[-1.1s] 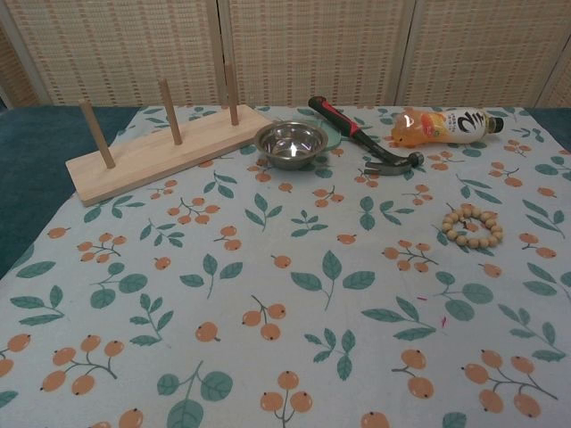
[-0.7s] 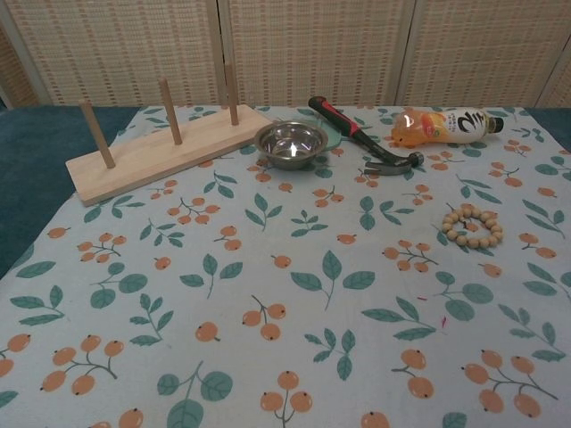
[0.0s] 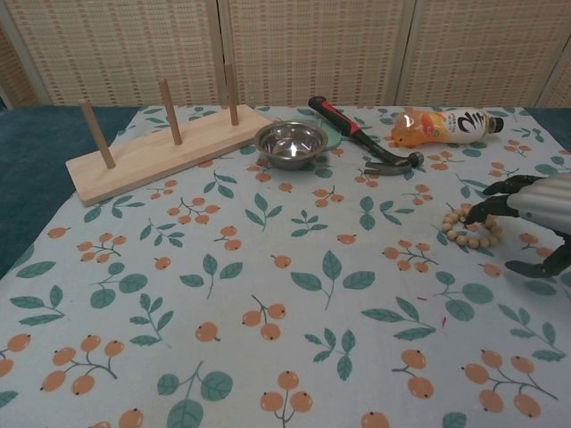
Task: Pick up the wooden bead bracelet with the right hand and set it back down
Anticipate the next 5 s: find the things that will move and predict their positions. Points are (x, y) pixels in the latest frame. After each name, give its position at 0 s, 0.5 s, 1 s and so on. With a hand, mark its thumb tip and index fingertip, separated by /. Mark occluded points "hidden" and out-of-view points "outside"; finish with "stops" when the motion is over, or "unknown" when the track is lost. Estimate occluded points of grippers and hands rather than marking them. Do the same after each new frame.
wooden bead bracelet: (472, 227) (485, 236) (490, 237) (473, 235) (458, 175) (455, 167) (435, 172) (433, 191) (437, 199) (442, 198) (443, 204)
five-fingered robot hand: (507, 265)/(467, 222) (508, 263)/(492, 247) (505, 260)/(501, 248) (478, 237)/(476, 231) (466, 156)/(469, 160) (497, 143)/(452, 146) (484, 141)/(431, 151) (469, 160)/(439, 170) (465, 167)/(442, 178) (467, 174)/(442, 176) (465, 180)/(438, 181)

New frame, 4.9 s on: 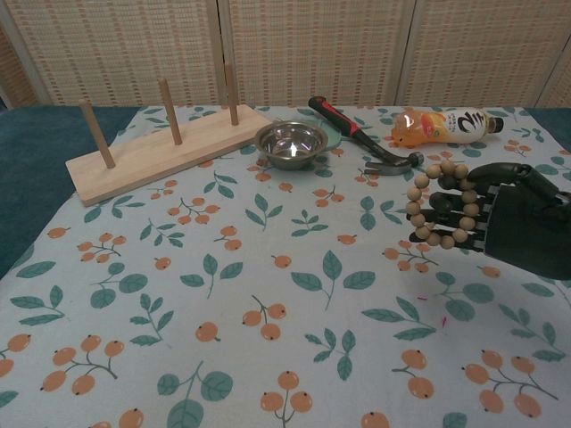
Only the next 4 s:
wooden bead bracelet: (443, 204) (441, 205) (436, 208) (451, 194) (504, 154) (509, 130) (460, 201) (468, 224) (453, 230)
five-fingered robot hand: (467, 179)/(440, 181) (460, 179)/(430, 181) (474, 166)/(414, 185) (489, 149)/(433, 173) (501, 141)/(495, 137) (497, 126)/(492, 119) (449, 203)/(443, 198) (462, 227)/(436, 212) (495, 253)/(452, 184)

